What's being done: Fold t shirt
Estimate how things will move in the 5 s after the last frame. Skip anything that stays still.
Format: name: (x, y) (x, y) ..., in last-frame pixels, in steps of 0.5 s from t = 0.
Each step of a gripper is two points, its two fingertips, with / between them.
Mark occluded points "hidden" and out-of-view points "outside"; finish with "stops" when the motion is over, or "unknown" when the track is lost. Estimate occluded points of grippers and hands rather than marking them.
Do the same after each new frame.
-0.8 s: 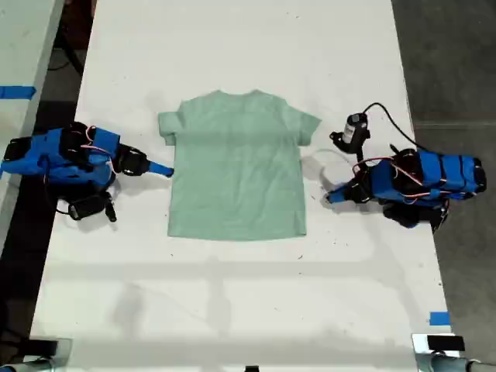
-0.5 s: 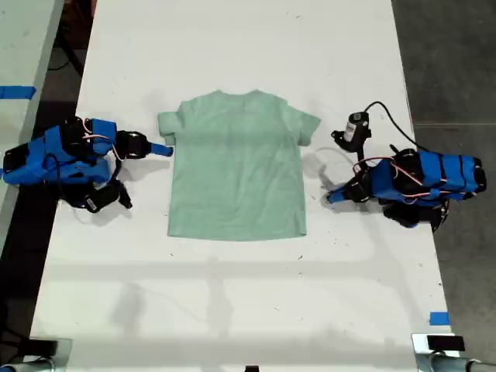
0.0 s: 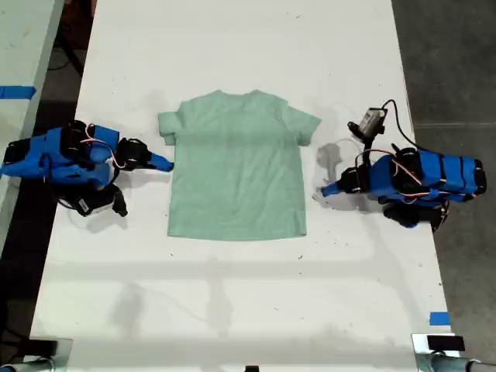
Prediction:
robot's left gripper: (170, 172)/(171, 172) (170, 176)/(186, 158) (172, 170)/(173, 169) (171, 170)/(173, 169) (172, 171)/(174, 169) (172, 171)/(175, 168) (176, 152)/(176, 152) (171, 131)/(171, 131) stops
robot's right gripper: (329, 192)/(328, 192) (338, 143)/(324, 140) (325, 120)/(310, 118) (315, 105)/(314, 105) (261, 138)/(260, 138) (260, 132)/(242, 140) (327, 152)/(327, 152) (331, 168)/(330, 168) stops

